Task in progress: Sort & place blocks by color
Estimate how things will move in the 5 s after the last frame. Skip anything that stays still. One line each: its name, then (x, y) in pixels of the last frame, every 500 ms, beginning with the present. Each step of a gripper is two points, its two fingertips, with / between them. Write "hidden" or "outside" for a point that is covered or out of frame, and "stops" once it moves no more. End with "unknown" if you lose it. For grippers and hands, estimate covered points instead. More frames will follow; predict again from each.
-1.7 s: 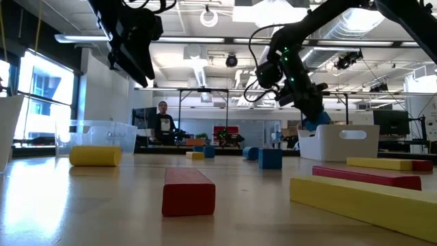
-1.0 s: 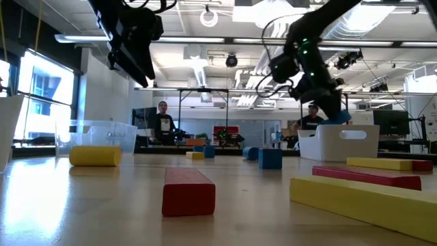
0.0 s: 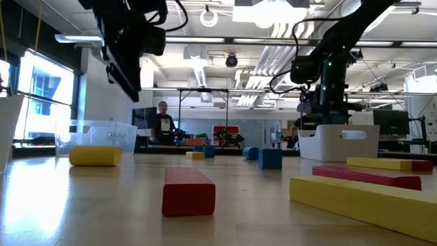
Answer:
yellow cylinder: (95, 156) (95, 156) (95, 156) (95, 152) (94, 148) (56, 101) (17, 54) hidden hidden hidden hidden
robot's left gripper: (135, 103)/(136, 93) (115, 121)/(106, 114) (103, 143)/(91, 139) (94, 170)/(82, 171) (94, 156)/(89, 155) (95, 109)/(93, 103) (2, 51)/outside outside outside outside (50, 76)/(50, 62)
robot's right gripper: (324, 142)/(332, 141) (311, 130)/(320, 130) (302, 120)/(310, 120) (301, 120)/(310, 120) (299, 119)/(308, 120) (293, 117)/(302, 120) (284, 110)/(294, 115) (280, 108)/(289, 113) (279, 104)/(286, 111) (278, 85)/(283, 94) (278, 64)/(288, 77)

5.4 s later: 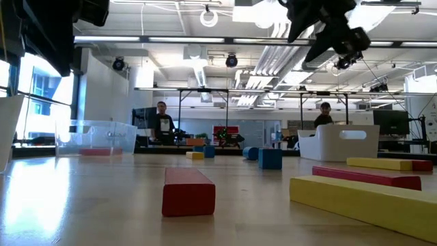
robot's left gripper: (69, 76)/(71, 64) (73, 76)/(76, 65) (74, 76)/(76, 65) (75, 77)/(77, 65) (77, 77)/(79, 66) (82, 76)/(83, 67) (84, 76)/(84, 67) stops
robot's right gripper: (291, 44)/(306, 61) (305, 44)/(328, 66) (317, 108)/(348, 127) (321, 153)/(352, 165) (328, 182)/(361, 192) (328, 187)/(360, 193) (344, 192)/(364, 194) (349, 193)/(365, 195) (313, 157)/(331, 163) (335, 136)/(336, 148) (387, 142)/(354, 148)

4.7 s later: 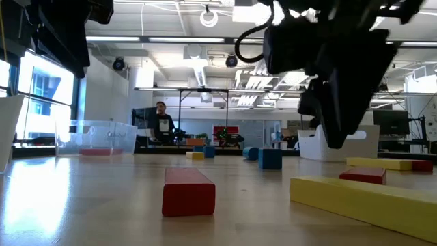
long red block: (363, 177) (363, 177) (361, 177) (356, 178) (348, 177) (257, 102) (205, 50) (195, 48) (184, 40) (183, 43) (164, 59)
robot's left gripper: (83, 77)/(87, 67) (83, 77)/(87, 67) (85, 77)/(89, 67) (86, 77)/(90, 67) (88, 77)/(94, 67) (104, 71)/(111, 56) (146, 52)/(154, 32) (166, 47)/(175, 27) (172, 53)/(181, 35) (178, 48)/(182, 40) (178, 52)/(180, 49)
robot's right gripper: (349, 134)/(338, 146) (383, 149)/(348, 148) (379, 159)/(345, 156) (386, 192)/(352, 186) (368, 188)/(352, 185) (267, 109)/(264, 110) (210, 57)/(213, 58) (199, 55)/(202, 55) (187, 47)/(190, 47) (185, 49)/(188, 49) (184, 50)/(189, 49)

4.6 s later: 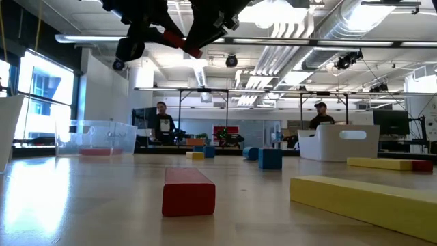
long red block: (182, 44) (159, 62) (135, 81) (112, 100) (107, 116) (102, 130) (100, 136) (99, 138) (98, 142) (97, 147) (96, 151)
robot's left gripper: (180, 46)/(182, 40) (174, 57)/(176, 55) (146, 85)/(148, 84) (110, 96)/(112, 96) (102, 111)/(103, 112) (99, 124)/(101, 125) (98, 126)/(101, 128) (97, 126)/(102, 129) (100, 124)/(103, 127) (99, 124)/(102, 126) (120, 98)/(124, 98)
robot's right gripper: (185, 50)/(188, 50) (185, 52)/(190, 51) (190, 64)/(195, 63) (192, 73)/(197, 74) (198, 79)/(206, 84) (221, 91)/(232, 95) (241, 92)/(254, 95) (259, 92)/(273, 95) (259, 91)/(273, 94) (259, 88)/(275, 92) (255, 118)/(278, 121)

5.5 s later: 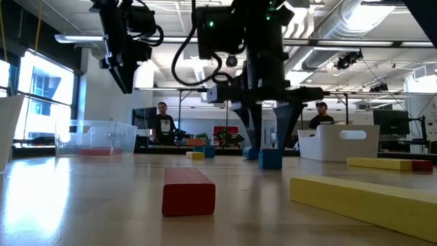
blue cube: (270, 159) (272, 159) (278, 137) (284, 116) (290, 95) (315, 107) (330, 114) hidden hidden hidden hidden
robot's left gripper: (126, 93)/(129, 93) (129, 93)/(132, 93) (129, 93)/(132, 93) (133, 92)/(136, 92) (137, 91)/(142, 91) (165, 80)/(173, 75) (183, 85)/(191, 78) (188, 115)/(199, 108) (188, 132)/(200, 128) (201, 128)/(204, 126) (196, 121)/(198, 122)
robot's right gripper: (259, 151)/(282, 149) (266, 166)/(278, 164) (262, 152)/(272, 150) (265, 115)/(271, 112) (290, 103)/(295, 99) (318, 104)/(322, 101) (338, 127)/(343, 125) (327, 130)/(335, 127) (321, 130)/(329, 127) (319, 131)/(327, 128) (317, 130)/(326, 128)

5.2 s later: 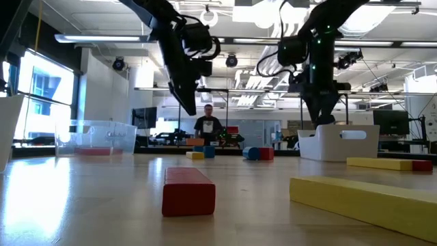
blue cylinder: (251, 154) (251, 154) (251, 154) (251, 154) (251, 154) (251, 154) (252, 154) (247, 146) (233, 114) (255, 98) (283, 105)
red cube: (266, 154) (266, 154) (266, 154) (266, 154) (266, 154) (266, 154) (270, 154) (274, 154) stops
robot's left gripper: (192, 115)/(194, 115) (182, 87)/(185, 88) (154, 69)/(158, 68) stops
robot's right gripper: (315, 123)/(324, 122) (282, 95)/(289, 98) (255, 83)/(256, 84) (259, 117)/(253, 114) (247, 129)/(249, 130) (242, 139)/(252, 142) (244, 155)/(255, 157) (244, 155)/(250, 157) (217, 110)/(221, 113) (248, 100)/(251, 99) (296, 117)/(299, 114)

